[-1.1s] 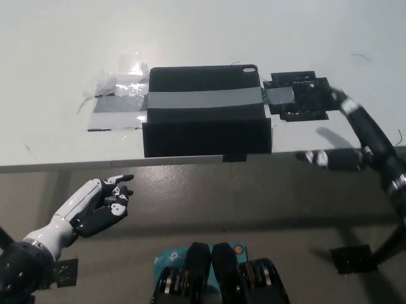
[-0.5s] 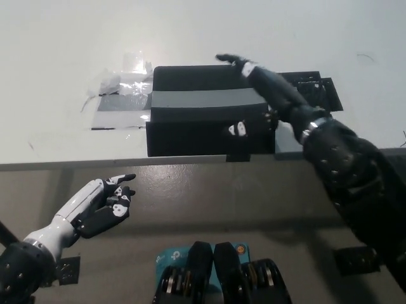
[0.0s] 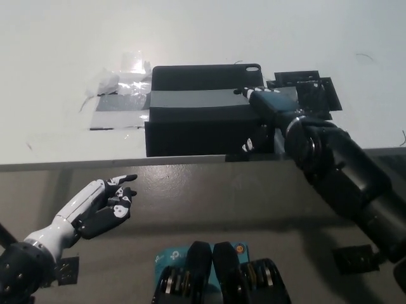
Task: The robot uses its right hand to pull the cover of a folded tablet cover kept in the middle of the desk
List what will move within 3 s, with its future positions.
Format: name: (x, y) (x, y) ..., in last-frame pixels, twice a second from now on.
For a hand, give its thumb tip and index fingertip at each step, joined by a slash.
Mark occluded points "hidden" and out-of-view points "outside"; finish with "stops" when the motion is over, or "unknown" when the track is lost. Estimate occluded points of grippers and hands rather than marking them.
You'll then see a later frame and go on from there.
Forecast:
black folding tablet cover: (208, 111) (208, 111) (208, 112) (210, 112) (208, 115) (212, 123) (209, 133)
left robot hand: (128, 187)/(137, 177) (129, 186)/(139, 174) (129, 182)/(138, 168) (128, 179)/(137, 166) (127, 179)/(136, 166) stops
right robot hand: (242, 151)/(233, 92) (235, 156)/(205, 99) (231, 173)/(210, 120) (224, 173)/(212, 122) (217, 187)/(210, 141) (229, 226)/(218, 183) (251, 226)/(247, 169)

